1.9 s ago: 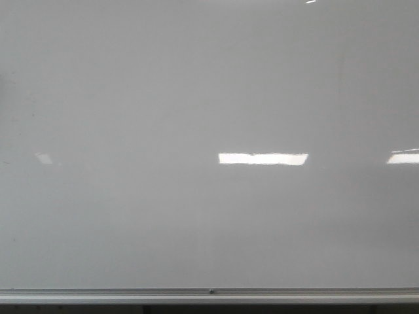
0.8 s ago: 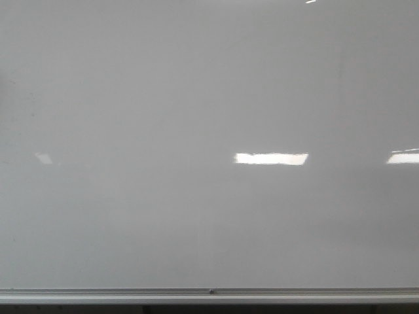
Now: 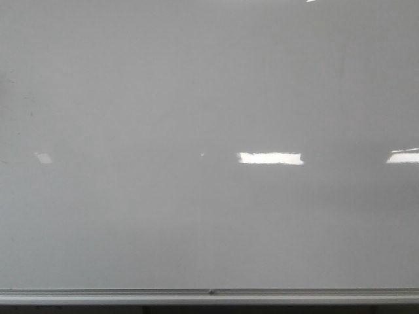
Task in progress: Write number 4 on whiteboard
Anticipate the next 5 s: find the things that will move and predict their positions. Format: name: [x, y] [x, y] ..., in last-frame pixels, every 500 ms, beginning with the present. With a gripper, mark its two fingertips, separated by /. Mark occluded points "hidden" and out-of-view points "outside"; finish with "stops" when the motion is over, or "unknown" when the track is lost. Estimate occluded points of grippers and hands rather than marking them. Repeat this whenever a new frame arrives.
black-tipped whiteboard marker wrapped in tape: hidden hidden hidden hidden hidden hidden hidden hidden [101, 87] [131, 91] [147, 93]
robot's left gripper: outside outside outside outside outside outside outside outside [37, 105]/[43, 108] [119, 120]/[117, 123] [122, 121]/[118, 125]

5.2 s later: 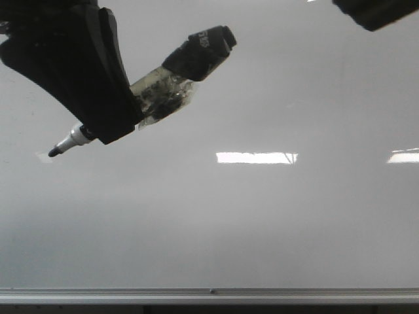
black-tipped whiteboard marker wrapped in tape: [147, 93] [148, 93] [149, 93] [169, 100] [265, 100] [374, 71] [369, 41] [363, 10] [342, 44] [334, 75] [406, 62]
robot's left gripper: [122, 121]/[118, 124] [124, 120]/[120, 123] [128, 118]/[124, 121] [127, 120]/[123, 122] [150, 99]/[148, 112] [149, 102]/[149, 107] stops
robot's right gripper: outside/[377, 17] [229, 29]/[244, 60] [183, 58]/[198, 77] [189, 65]/[197, 76] [287, 99]/[293, 103] outside outside outside [350, 35]/[362, 40] [347, 64]/[358, 68] outside

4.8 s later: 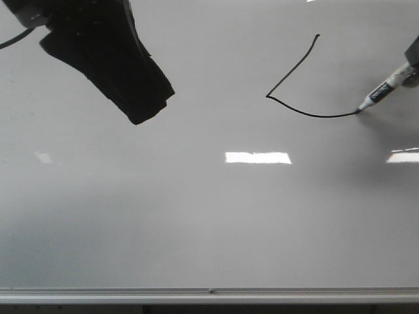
black-tipped whiteboard marker wrapped in tape: [399, 78] [403, 41] [366, 28] [358, 51] [350, 73] [278, 64] [206, 28] [202, 31] [140, 41] hidden hidden
robot's left gripper: [149, 104]/[149, 104] [150, 104]/[150, 104] [150, 103]/[150, 103] [153, 102]/[153, 102] [153, 101]/[153, 101] [174, 76]/[183, 84] [192, 67]/[197, 70] [188, 74]/[189, 75] [137, 78]/[140, 80] outside outside
robot's right gripper: outside outside [386, 1]/[399, 4] [377, 36]/[390, 39] [379, 117]/[392, 120] [298, 28]/[304, 34] outside outside outside outside outside

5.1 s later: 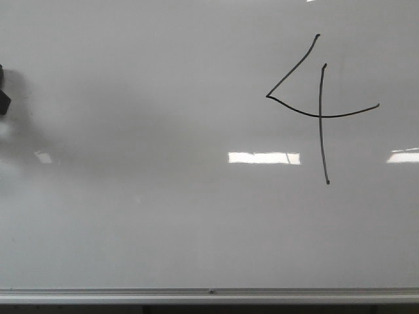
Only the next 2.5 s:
robot's left gripper: outside outside outside/[6, 157] outside/[9, 148] outside outside

